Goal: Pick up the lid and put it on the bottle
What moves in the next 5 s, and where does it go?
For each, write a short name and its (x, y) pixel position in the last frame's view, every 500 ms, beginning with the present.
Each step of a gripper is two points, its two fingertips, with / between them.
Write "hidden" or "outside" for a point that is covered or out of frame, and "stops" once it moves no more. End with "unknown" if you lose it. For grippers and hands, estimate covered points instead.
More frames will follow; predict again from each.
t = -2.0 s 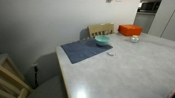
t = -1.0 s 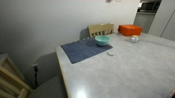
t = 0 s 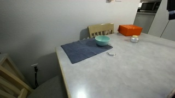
gripper: outside/(172, 19) (150, 30)/(148, 31) (146, 32)/(143, 33) (131, 41)/(128, 45) (119, 43)/(116, 48) (118, 43)/(115, 47) (117, 47)/(115, 52) (115, 47)/(113, 52) (113, 48)/(112, 53) (112, 50)/(111, 56) (112, 49)/(112, 55)

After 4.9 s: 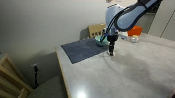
silver round lid: (112, 54) (112, 54) (112, 54) (112, 54) (112, 54) (113, 51) (114, 47) (116, 42) (123, 33) (132, 22) (141, 12)
gripper: (112, 49)/(112, 55) (112, 49)/(111, 54) (113, 49)/(112, 55) (113, 51)/(113, 56) (112, 51)/(111, 57) (111, 53)/(111, 57) (112, 52)/(111, 56) (114, 42)/(113, 46) (126, 30)/(125, 33) (137, 18)/(135, 21) (140, 11)/(138, 13)

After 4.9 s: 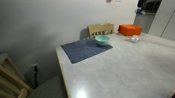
silver round lid: (140, 13) (148, 5) (153, 0) hidden hidden (145, 7) (143, 13) (142, 16) (141, 17) (140, 17) (140, 21)
gripper: (140, 12)/(138, 14) (148, 4)/(146, 5) outside/(150, 0) outside outside (145, 7)/(142, 8) (144, 12)/(140, 14) (143, 16)/(139, 17) (142, 16)/(138, 17) (142, 16)/(138, 17) (142, 20)/(138, 21)

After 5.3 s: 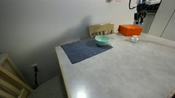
silver round lid: (140, 24) (139, 27) (140, 32) (139, 33) (138, 34) (137, 34) (137, 34) (137, 34) (136, 35) stops
gripper: (141, 23)/(137, 24) (141, 26)/(137, 27) (141, 31)/(138, 32) (141, 31)/(137, 33) (141, 34)/(137, 35) (139, 33)/(135, 35) (138, 33)/(135, 34) (138, 33)/(134, 34) (138, 35)/(134, 35) stops

